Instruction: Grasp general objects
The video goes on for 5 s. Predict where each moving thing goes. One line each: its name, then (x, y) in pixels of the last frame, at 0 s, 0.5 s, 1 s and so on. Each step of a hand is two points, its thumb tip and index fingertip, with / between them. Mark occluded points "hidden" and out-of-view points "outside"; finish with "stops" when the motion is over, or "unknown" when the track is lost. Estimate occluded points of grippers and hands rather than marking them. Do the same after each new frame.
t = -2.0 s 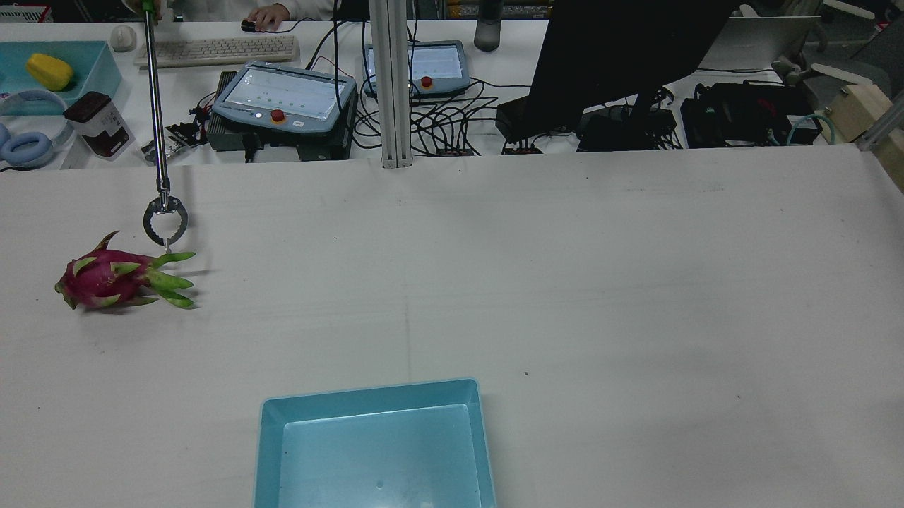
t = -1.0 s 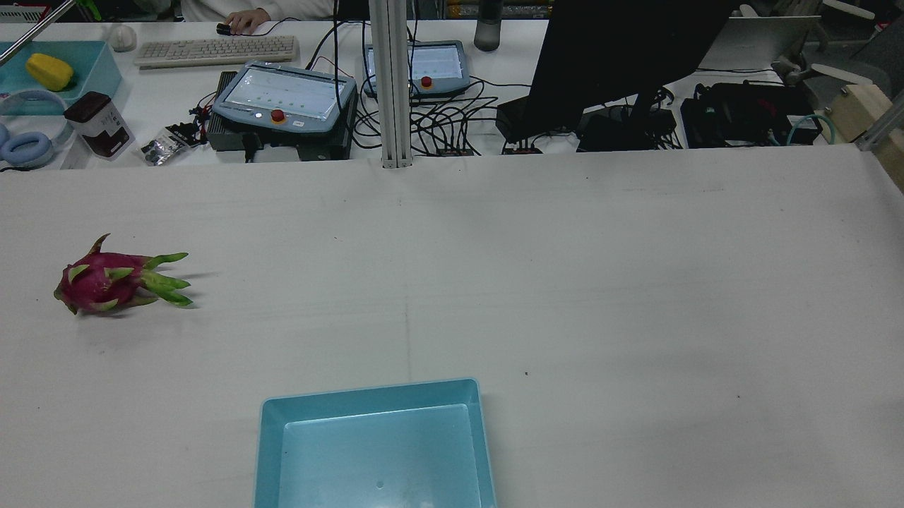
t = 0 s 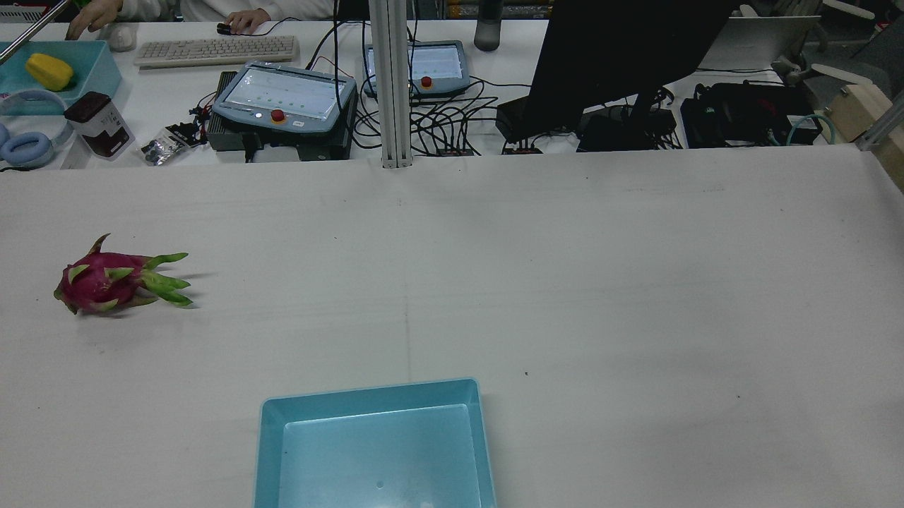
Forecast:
pink dragon fruit: (113, 281) (113, 281) (113, 281) (113, 281) (113, 281) (113, 281) (113, 281) (111, 280) (110, 279) (109, 278) (106, 256)
metal reacher tool with green handle: (23, 38) (8, 36) (3, 25) hidden (5, 33) (9, 52) stops
white five-fingered robot hand: outside outside outside (117, 294)/(155, 168) (140, 314)/(181, 195) (129, 321)/(170, 206) (112, 333)/(147, 219) (115, 335)/(141, 221) (117, 336)/(135, 222) (121, 334)/(129, 247) (120, 312)/(119, 229)
human hand on the left: (93, 28)/(69, 38) (93, 32)/(72, 41) (106, 28)/(92, 38) outside (26, 19)/(9, 24) (60, 21)/(36, 21) (112, 31)/(92, 36) (151, 18)/(136, 23) (184, 7)/(174, 11) outside outside

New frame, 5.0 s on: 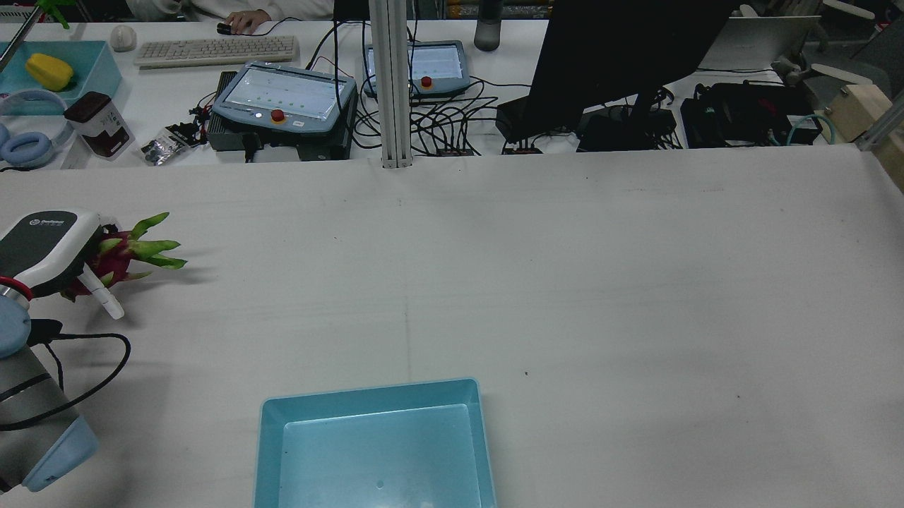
pink dragon fruit: (107, 260) (96, 213) (101, 196) (106, 179) (187, 252) (260, 345) (280, 396) (284, 431) (288, 460) stops
white five-fingered robot hand: (120, 316)/(120, 233) (120, 270)/(110, 181) (105, 260)/(130, 172) (90, 251)/(149, 163) (146, 334)/(240, 238) (204, 436)/(316, 333) (221, 477)/(335, 387) (225, 494)/(338, 424) (229, 507)/(340, 455) (228, 507)/(335, 448) (228, 507)/(331, 441)
human hand on the left: outside outside outside (189, 14)/(184, 25) (189, 15)/(184, 26) (189, 16)/(183, 28) (160, 15)/(151, 25) (118, 11)/(107, 20) (82, 8)/(69, 16) outside outside

